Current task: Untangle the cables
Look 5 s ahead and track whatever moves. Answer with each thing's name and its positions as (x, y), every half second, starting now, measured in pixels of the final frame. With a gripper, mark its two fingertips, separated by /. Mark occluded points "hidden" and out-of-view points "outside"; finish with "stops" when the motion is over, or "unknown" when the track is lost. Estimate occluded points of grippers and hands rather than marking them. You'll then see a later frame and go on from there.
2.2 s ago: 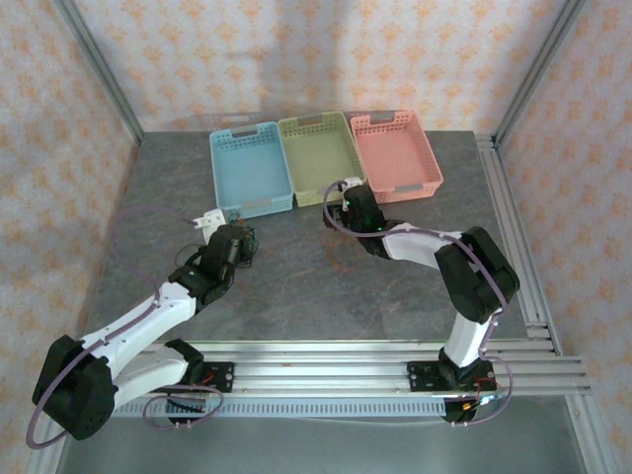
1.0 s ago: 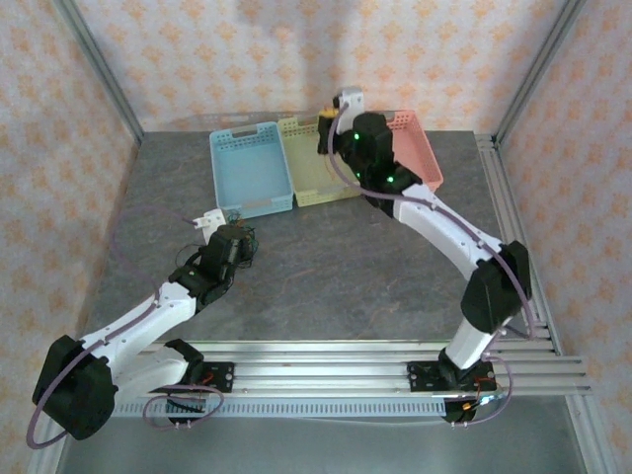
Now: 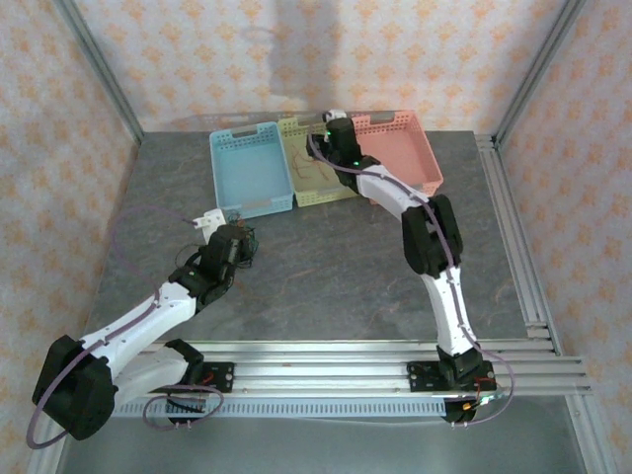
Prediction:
black cable: (244, 244) (258, 240) (272, 235) (278, 233) (276, 233) (275, 233) (275, 232) (273, 231) (277, 230) (285, 218) (289, 217)
black cable: (245, 247) (259, 241) (273, 236) (279, 234) (277, 234) (276, 234) (275, 233) (274, 232) (278, 230) (288, 216) (304, 208)
thin black cable: (245, 240) (260, 236) (274, 232) (280, 230) (278, 230) (277, 230) (276, 229) (275, 228) (281, 224) (293, 210) (310, 200)
green cable: (246, 238) (260, 233) (274, 229) (279, 227) (276, 226) (276, 227) (275, 226) (272, 223) (278, 221) (286, 211) (304, 206)
orange cable: (244, 249) (257, 245) (269, 241) (274, 239) (272, 239) (272, 238) (273, 237) (272, 236) (278, 233) (285, 225) (285, 228)
robot's left gripper: (230, 234)/(230, 234) (237, 231)/(237, 231) (278, 230)/(278, 230) (280, 231)/(280, 231) (283, 234)/(283, 234) (274, 231)/(274, 231) (273, 230)/(273, 230) (272, 230)/(272, 230) (266, 231)/(266, 231) (252, 230)/(252, 230) (235, 230)/(235, 230)
robot's right gripper: (312, 138)/(326, 138) (318, 190)/(330, 185) (290, 233)/(300, 224) (288, 232)/(298, 220) (284, 236)/(293, 224) (293, 233)/(306, 221) (285, 233)/(296, 220) (274, 238)/(280, 229) (294, 224)/(294, 224) (309, 212)/(309, 212) (330, 202)/(330, 202)

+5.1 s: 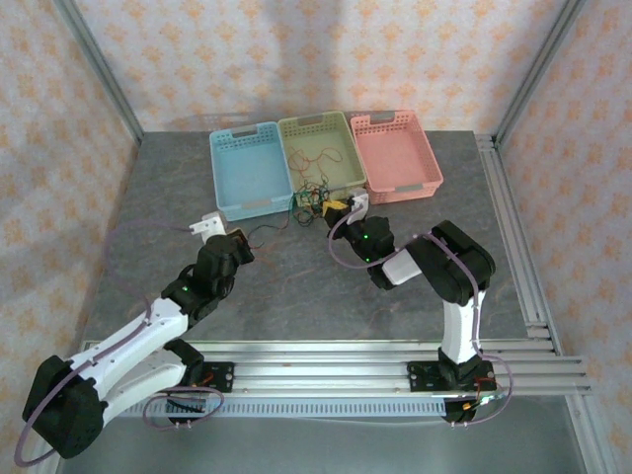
black cable: (289, 217) (284, 221) (288, 217) (291, 215) (291, 215) (289, 217) (279, 226) (270, 235) (276, 235) stops
black cable: (307, 206) (302, 210) (307, 207) (308, 206) (308, 206) (304, 211) (281, 235) (258, 258) (263, 263) stops
thin black cable: (313, 199) (310, 202) (315, 199) (316, 198) (316, 198) (313, 200) (297, 214) (282, 227) (288, 231) stops
green cable: (307, 204) (301, 209) (307, 204) (310, 202) (310, 202) (306, 205) (291, 216) (276, 228) (281, 232) stops
orange cable: (285, 229) (281, 238) (280, 242) (280, 242) (280, 242) (279, 244) (274, 256) (269, 267) (272, 270) stops
robot's left gripper: (237, 231)/(237, 231) (248, 224)/(270, 218) (275, 230)/(295, 225) (285, 207)/(301, 202) (289, 213)/(299, 209) (292, 212)/(293, 212) (266, 229)/(266, 229) (266, 229)/(266, 229) (277, 229)/(277, 229) stops
robot's right gripper: (326, 203)/(326, 203) (319, 209)/(319, 209) (329, 202)/(329, 202) (329, 202)/(329, 202) (329, 202)/(329, 202) (329, 202)/(329, 202) (323, 203)/(332, 200) (308, 204)/(315, 201) (298, 212)/(306, 210) (295, 213)/(302, 212) (294, 216)/(299, 215)

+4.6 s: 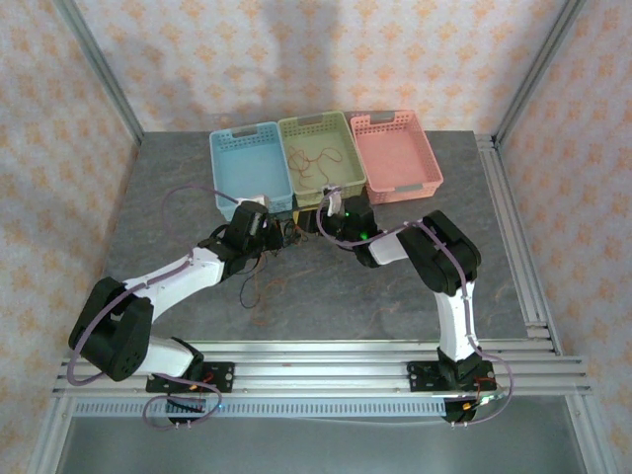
black cable: (278, 235) (278, 235) (267, 235) (256, 235) (239, 235) (198, 238) (160, 243) (138, 238) (113, 227) (120, 220) (215, 233)
black cable: (265, 263) (266, 264) (261, 263) (256, 263) (250, 262) (233, 260) (230, 268) (255, 284) (235, 272) (223, 270) (234, 285)
thin black cable: (290, 231) (292, 232) (298, 228) (304, 224) (309, 221) (313, 225) (320, 229) (326, 222) (326, 219) (326, 221) (330, 239)
green cable: (282, 233) (283, 234) (276, 233) (269, 231) (260, 232) (245, 240) (242, 261) (242, 248) (236, 236) (231, 243) (248, 268)
orange cable: (273, 271) (274, 272) (274, 266) (274, 261) (274, 257) (269, 255) (264, 262) (261, 254) (254, 254) (245, 260) (248, 271)
robot's left gripper: (277, 229)/(277, 229) (279, 229)/(279, 229) (278, 229)/(278, 229) (270, 224)/(270, 224) (220, 231)/(220, 231) (172, 242)/(172, 242) (132, 251)/(132, 251) (105, 248)/(105, 248) (59, 239)/(59, 239) (53, 229)/(53, 229) (182, 217)/(182, 217)
robot's right gripper: (295, 215)/(302, 213) (294, 216)/(299, 215) (300, 216)/(300, 216) (323, 211)/(323, 211) (360, 201)/(361, 201) (376, 200)/(376, 200) (395, 203)/(395, 203) (399, 204)/(399, 204) (402, 203)/(402, 203) stops

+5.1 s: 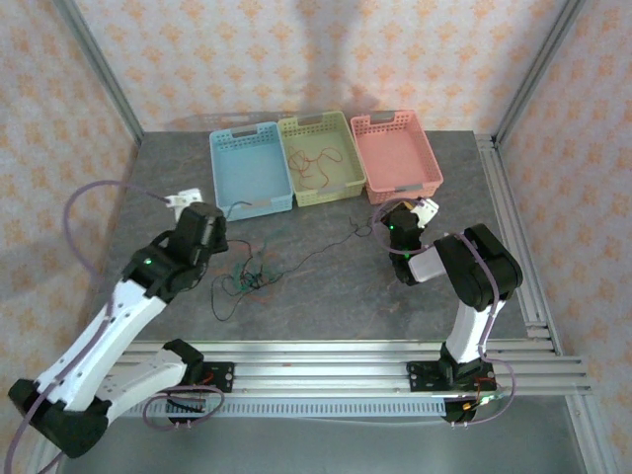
black cable: (238, 237) (251, 232) (253, 230) (252, 231) (254, 233) (257, 236) (257, 236) (257, 236) (257, 236) (257, 234) (259, 229)
black cable: (237, 289) (239, 290) (239, 290) (239, 290) (239, 290) (239, 290) (239, 290) (239, 290) (239, 290) (242, 287) (262, 281)
thin black cable: (331, 244) (333, 243) (333, 240) (336, 240) (341, 241) (347, 243) (347, 243) (346, 243) (346, 243) (346, 236) (355, 231)
green cable: (253, 275) (253, 277) (253, 277) (253, 277) (253, 277) (253, 277) (253, 277) (253, 277) (253, 277) (258, 274) (271, 263)
orange cable: (249, 274) (255, 274) (255, 274) (255, 274) (256, 274) (257, 274) (257, 274) (257, 274) (257, 274) (260, 273) (268, 267)
robot's left gripper: (203, 224)/(203, 224) (233, 219)/(233, 219) (232, 217)/(232, 217) (235, 223)/(235, 223) (244, 230)/(244, 230) stops
robot's right gripper: (406, 204)/(406, 204) (393, 201)/(403, 207) (371, 194)/(386, 197) (393, 195)/(411, 203) (392, 198)/(412, 204) (392, 202)/(409, 205) (311, 238)/(325, 227) (304, 263)/(314, 247) (293, 259)/(304, 243) (292, 245)/(297, 240) (316, 234)/(316, 234)

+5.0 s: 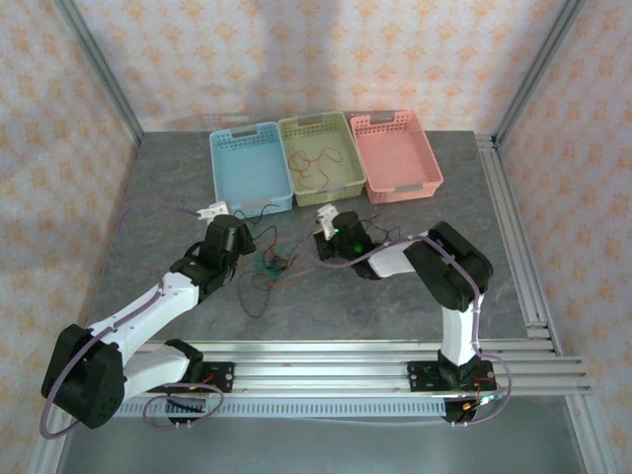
black cable: (259, 229) (240, 224) (186, 222) (186, 223) (226, 224) (267, 224) (225, 148) (241, 140) (252, 168) stops
black cable: (262, 281) (319, 254) (321, 254) (314, 262) stops
thin black cable: (355, 231) (369, 227) (375, 226) (379, 224) (379, 221) (379, 217) stops
green cable: (271, 263) (319, 235) (310, 245) (301, 261) (304, 263) stops
orange cable: (268, 267) (310, 243) (314, 243) (310, 250) stops
robot's left gripper: (239, 229)/(239, 229) (226, 232)/(226, 232) (175, 238)/(175, 238) (198, 232)/(198, 232) (243, 230)/(243, 230) (244, 215)/(244, 215) (199, 139)/(199, 139) (216, 122)/(216, 122) (222, 170)/(243, 162) (270, 214)/(294, 212) (299, 237)/(319, 240)
robot's right gripper: (317, 233)/(317, 233) (380, 208)/(380, 208) (416, 211)/(416, 211) (410, 204)/(410, 204) (404, 203)/(404, 203) (401, 205)/(401, 205) (399, 204)/(399, 204) stops

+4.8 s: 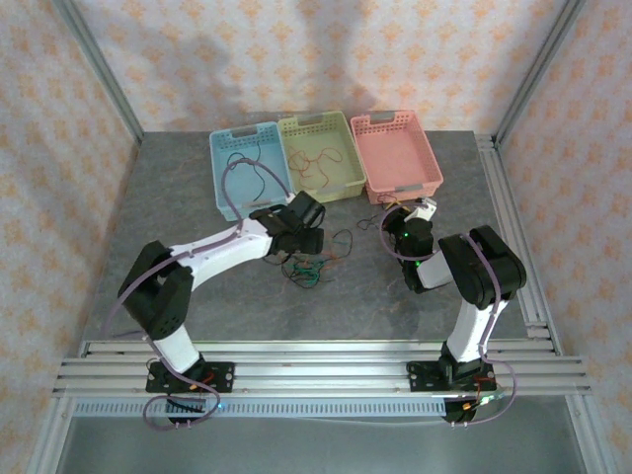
black cable: (316, 262) (316, 262) (316, 262) (300, 258) (277, 268) (251, 286) (242, 293) stops
green cable: (307, 266) (307, 266) (307, 266) (292, 262) (266, 272) (234, 291) (234, 293) (243, 289) stops
orange cable: (313, 252) (313, 252) (313, 252) (305, 243) (285, 241) (258, 242) (275, 247) (295, 252) (292, 249) (287, 243) (285, 241)
robot's left gripper: (292, 238)/(315, 240) (304, 230)/(319, 233) (296, 239)/(312, 242) (294, 226)/(294, 226) (189, 194)/(189, 194) (191, 198)/(191, 198) (284, 178)/(284, 178) (307, 195)/(307, 195) (325, 194)/(325, 194) (315, 181)/(315, 181) (306, 174)/(306, 174)
robot's right gripper: (395, 202)/(395, 202) (394, 203)/(394, 203) (394, 203)/(394, 203) (395, 203)/(395, 203) (411, 208)/(411, 208) (412, 208)/(412, 208) (353, 202)/(366, 201) (303, 232)/(317, 217) (293, 242)/(305, 225) (292, 243)/(302, 228) (296, 242)/(307, 226)

